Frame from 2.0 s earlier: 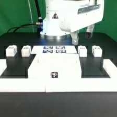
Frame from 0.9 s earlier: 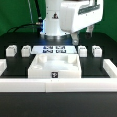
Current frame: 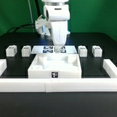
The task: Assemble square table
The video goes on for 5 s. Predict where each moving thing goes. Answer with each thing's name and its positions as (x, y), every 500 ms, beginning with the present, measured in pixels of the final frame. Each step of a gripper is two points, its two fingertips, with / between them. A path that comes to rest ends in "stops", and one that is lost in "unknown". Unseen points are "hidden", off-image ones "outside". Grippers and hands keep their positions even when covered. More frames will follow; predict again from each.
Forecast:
white square tabletop: (56, 66) (56, 66) (56, 66) (57, 66) (59, 67) (69, 70) (86, 72) stops
gripper: (57, 52)/(54, 45) (57, 59)/(55, 52) (55, 62)/(54, 55) (55, 59)/(55, 58) (55, 59)/(55, 58) (65, 61)/(64, 61) (79, 64)/(78, 63) (81, 65)/(81, 63) (82, 68)/(81, 60) (82, 68)/(81, 60) (85, 58)/(87, 51)

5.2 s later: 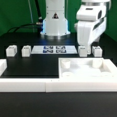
white table leg: (97, 51) (97, 51) (97, 51) (97, 51) (97, 51) (97, 51) (97, 51) (97, 51) (97, 51) (96, 45) (92, 36)
gripper: (89, 53)/(94, 47) (88, 54)/(99, 49) (94, 51)/(110, 48) (95, 51)/(111, 49) (92, 48)/(107, 47) (91, 48)/(106, 47) (92, 50)/(107, 49) (94, 52)/(104, 51) (96, 51)/(102, 51) (94, 44)/(101, 43) (89, 36)/(96, 35)

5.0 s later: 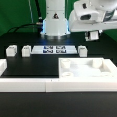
white table leg: (92, 36) (95, 29) (98, 28) (100, 35) (102, 40) (104, 49) (107, 58) (109, 59) (109, 61) (109, 63) (109, 63)
gripper: (89, 36)/(96, 35) (90, 23)/(99, 22) (92, 23)/(100, 22) (98, 29)/(108, 28) (97, 31)/(107, 30) (99, 46)/(108, 45) (103, 53)/(112, 52) (104, 53)/(114, 52) (104, 54)/(113, 53) (104, 58)/(114, 57) (98, 60)/outside

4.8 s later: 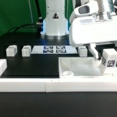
white table leg: (109, 63) (109, 63) (109, 63) (109, 63) (109, 63) (109, 63) (109, 63) (106, 63) (108, 63) (108, 63) (109, 63)
gripper: (102, 59)/(114, 58) (98, 60)/outside (99, 55)/outside (99, 57)/outside (101, 61)/outside (105, 60)/(115, 59) (104, 60)/(115, 61) (104, 64)/(113, 66) (103, 63)/(116, 66) (101, 61)/outside (102, 63)/outside

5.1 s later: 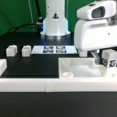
gripper: (102, 64)/outside (106, 63)/outside (103, 63)/(115, 63) (102, 62)/(110, 65) (103, 61)/(107, 65) (101, 59)/outside (97, 60)/outside (103, 61)/outside (103, 60)/(114, 61) (103, 59)/(109, 62) (104, 59)/(107, 62)

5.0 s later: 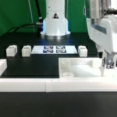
gripper: (104, 59)/(107, 62) (100, 58)/outside (100, 59)/outside (104, 60)/(116, 61) (104, 60)/(113, 62) (107, 60)/(111, 63) (109, 59)/(111, 64) (105, 60)/outside (97, 61)/outside (99, 62)/outside (103, 61)/(113, 62)

